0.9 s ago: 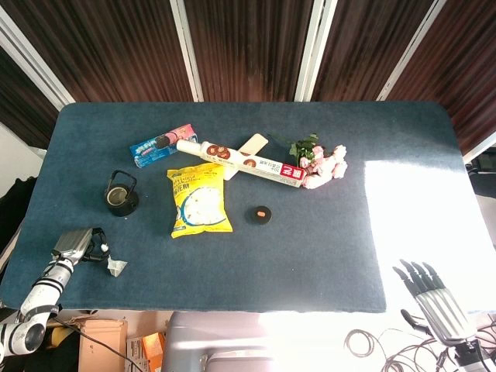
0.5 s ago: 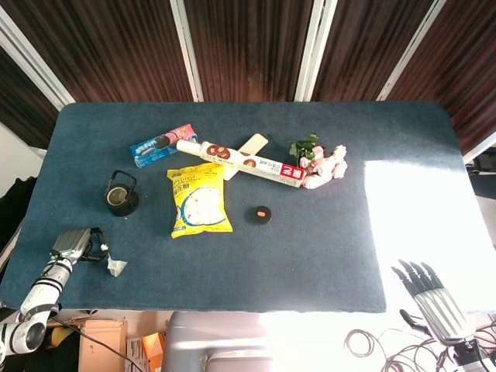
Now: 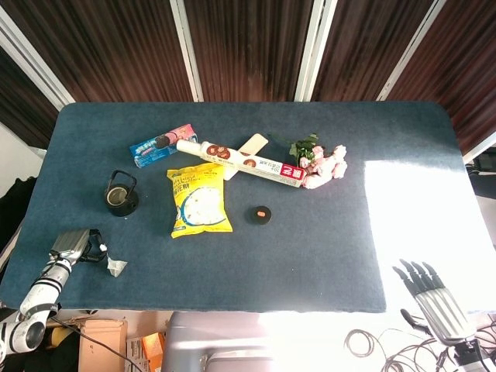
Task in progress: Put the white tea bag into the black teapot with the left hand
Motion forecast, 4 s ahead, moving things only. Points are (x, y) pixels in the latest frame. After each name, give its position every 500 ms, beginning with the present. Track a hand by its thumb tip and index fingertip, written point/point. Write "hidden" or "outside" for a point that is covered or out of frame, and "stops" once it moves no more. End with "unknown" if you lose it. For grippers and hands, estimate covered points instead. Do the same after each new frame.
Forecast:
white tea bag: (116, 267) (116, 267) (116, 266) (117, 259) (118, 224) (116, 199) (114, 195) (117, 199) (118, 199)
left robot hand: (106, 251)/(102, 245) (104, 251)/(103, 245) (103, 246)/(103, 242) (102, 229)/(102, 226) (94, 199)/(93, 195) (89, 179)/(88, 174) (92, 182)/(90, 177) (102, 208)/(102, 203) (115, 242)/(113, 211)
right robot hand: (402, 310)/(393, 267) (402, 310)/(393, 267) (402, 310)/(393, 267) (403, 310)/(393, 267) (405, 309)/(396, 265) (408, 308)/(400, 264) stops

